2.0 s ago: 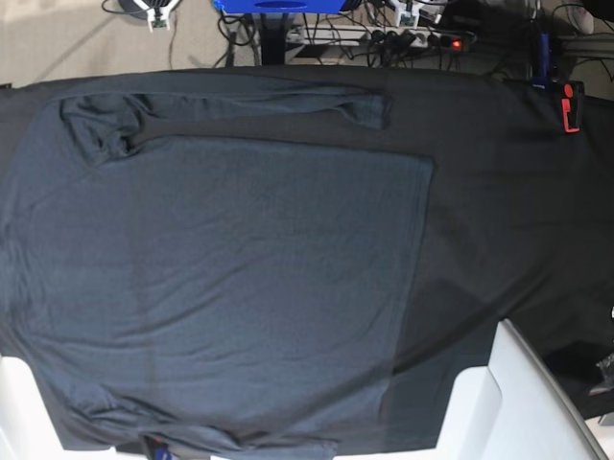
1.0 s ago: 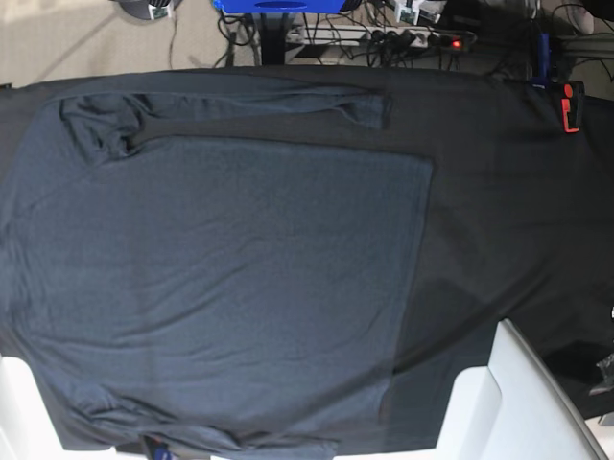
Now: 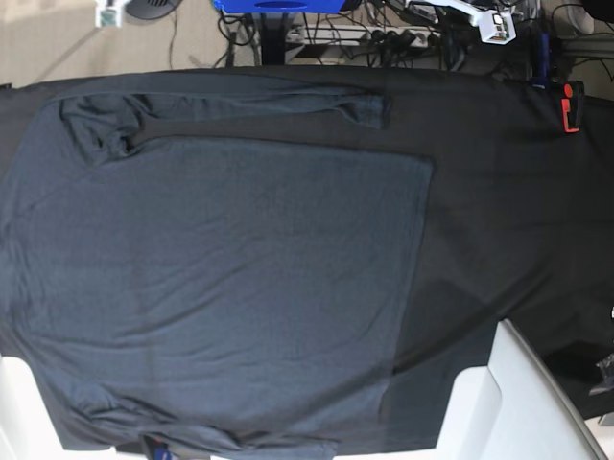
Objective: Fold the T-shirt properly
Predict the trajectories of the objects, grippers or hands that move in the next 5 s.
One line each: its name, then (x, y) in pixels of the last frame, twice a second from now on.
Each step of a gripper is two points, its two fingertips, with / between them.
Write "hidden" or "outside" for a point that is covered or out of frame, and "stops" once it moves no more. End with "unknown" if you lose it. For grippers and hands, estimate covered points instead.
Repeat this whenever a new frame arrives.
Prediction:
robot's left gripper: (460, 68)/(454, 67) (455, 99)/(433, 99) (439, 100)/(417, 98) (420, 109)/(378, 103) (398, 106)/(358, 99) (412, 113)/(373, 110) (384, 122)/(345, 117) (365, 121)/(363, 121) stops
robot's right gripper: (130, 6)/(130, 6) (183, 42)/(167, 43) (212, 44)/(191, 52) (160, 70)/(138, 75) (158, 69)/(136, 73) (157, 71)/(136, 76) (148, 76)/(126, 80) (42, 116)/(24, 110) (45, 119)/(22, 105) (41, 125)/(20, 111) (51, 132)/(29, 119)

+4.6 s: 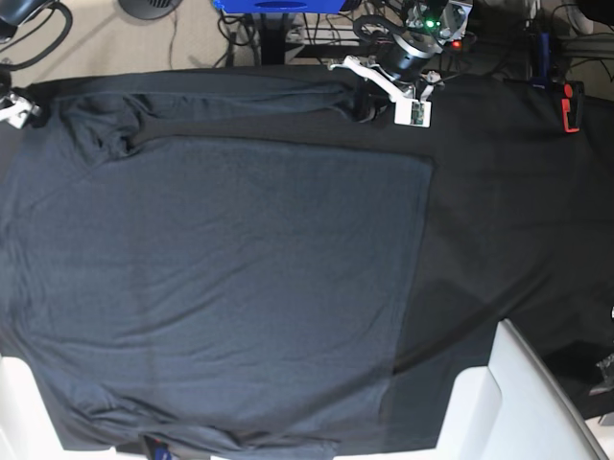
dark blue long-sleeved T-shirt: (203, 268) (203, 268) (203, 268) (203, 268) (203, 273) (203, 277) (204, 281) stops
robot's left gripper: (366, 119)/(363, 119) (366, 119)/(364, 119) (366, 119)/(364, 119) (364, 134)/(361, 134) (351, 165)/(348, 165) (354, 214)/(352, 213) (349, 252)/(347, 252) (359, 272)/(357, 272) (383, 268)/(381, 268) (383, 262)/(381, 262) (385, 280)/(383, 280)
robot's right gripper: (41, 125)/(20, 111) (54, 132)/(31, 119) (56, 127)/(43, 120) (48, 130)/(48, 130) (41, 147)/(40, 147) (41, 155)/(41, 155) (37, 171)/(36, 170) (46, 186)/(45, 186) (57, 195)/(56, 194) (61, 208)/(61, 208) (61, 207)/(61, 207)

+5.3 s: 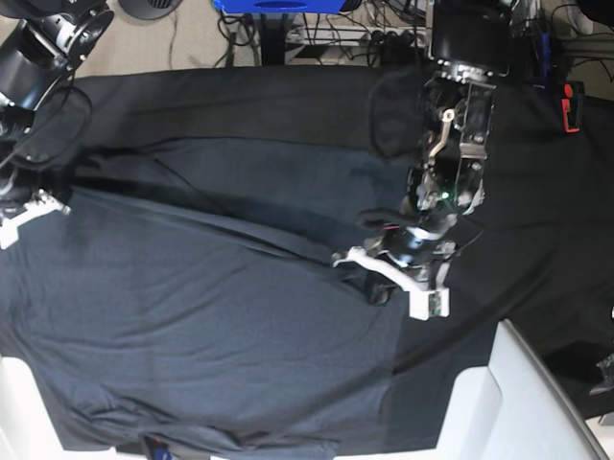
robot's left gripper: (378, 300)/(376, 301) (362, 319)/(359, 319) (344, 325)/(342, 325) (341, 339)/(339, 339) (362, 338)/(334, 342) (425, 318)/(393, 316) (467, 163)/(440, 168) (453, 136)/(429, 145) (460, 123)/(435, 137) (456, 145)/(421, 168) (427, 177)/(403, 194)
robot's right gripper: (62, 207)/(61, 207) (61, 207)/(60, 207) (67, 224)/(47, 204) (72, 222)/(50, 206) (73, 222)/(52, 207) (19, 219)/outside (28, 188)/(14, 168) (32, 206)/(20, 186) (34, 190)/(33, 189) stops

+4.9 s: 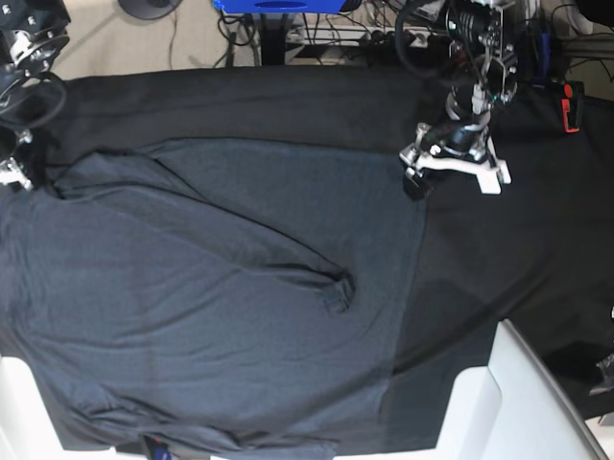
dark blue long-sleeved T-shirt: (205, 286) (205, 284) (205, 283) (206, 273) (210, 252) (211, 244) (209, 249) (207, 254) (207, 263) (209, 273) (209, 285)
robot's left gripper: (440, 170)/(414, 190) (403, 179)/(402, 180) (407, 181)/(407, 181) (413, 154)/(412, 155) (444, 135)/(443, 135) (441, 123)/(440, 124) (431, 134)/(431, 134) (421, 153)/(420, 154) (405, 195)/(404, 196) (408, 204)/(408, 205) (428, 205)/(428, 205)
robot's right gripper: (34, 189)/(33, 188) (34, 189)/(33, 188) (23, 184)/(22, 183) (18, 161)/(18, 160) (27, 131)/(26, 130) (29, 121)/(28, 120) (30, 133)/(30, 132) (21, 162)/(20, 161) (28, 186)/(27, 185) (25, 197)/(24, 196) (27, 203)/(26, 202)

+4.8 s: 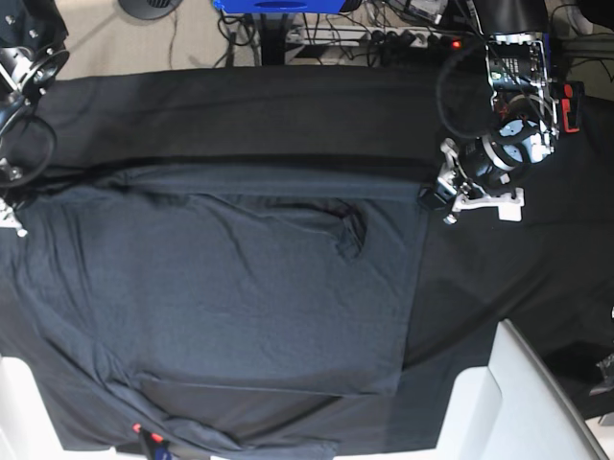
robot's right gripper: (26, 205)/(25, 204) (26, 197)/(26, 196) (21, 205)/(20, 203) (30, 197)/(29, 196) (35, 203)/(34, 201) (37, 204)/(36, 203) (51, 213)/(29, 197) (125, 169)/(97, 162) (153, 172)/(126, 165) (164, 172)/(137, 164) (150, 171)/(149, 170)

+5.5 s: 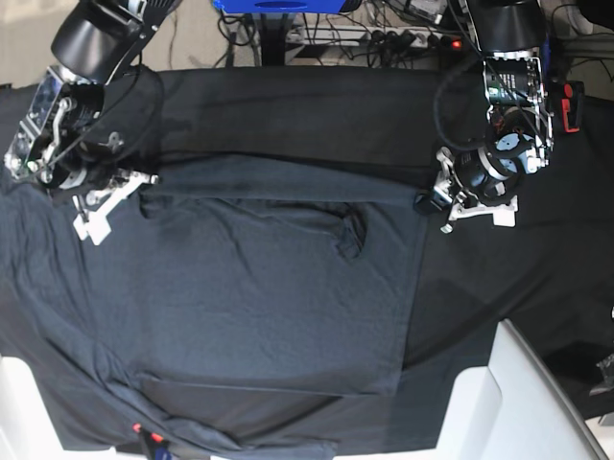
robot's left gripper: (424, 212)/(424, 213) (424, 212)/(424, 213) (424, 212)/(424, 213) (424, 211)/(424, 212) (425, 212)/(424, 213) (425, 213)/(424, 214) (426, 222)/(425, 223) (413, 230)/(410, 234) (463, 219)/(449, 259) (512, 195)/(492, 218) (501, 177)/(501, 177)
robot's right gripper: (149, 186)/(149, 186) (162, 170)/(138, 163) (165, 173)/(150, 168) (155, 177)/(154, 176) (147, 210)/(146, 210) (153, 221)/(152, 221) (157, 234)/(156, 233) (164, 242)/(141, 233) (136, 265)/(106, 260) (57, 193)/(57, 193) (80, 191)/(79, 191)

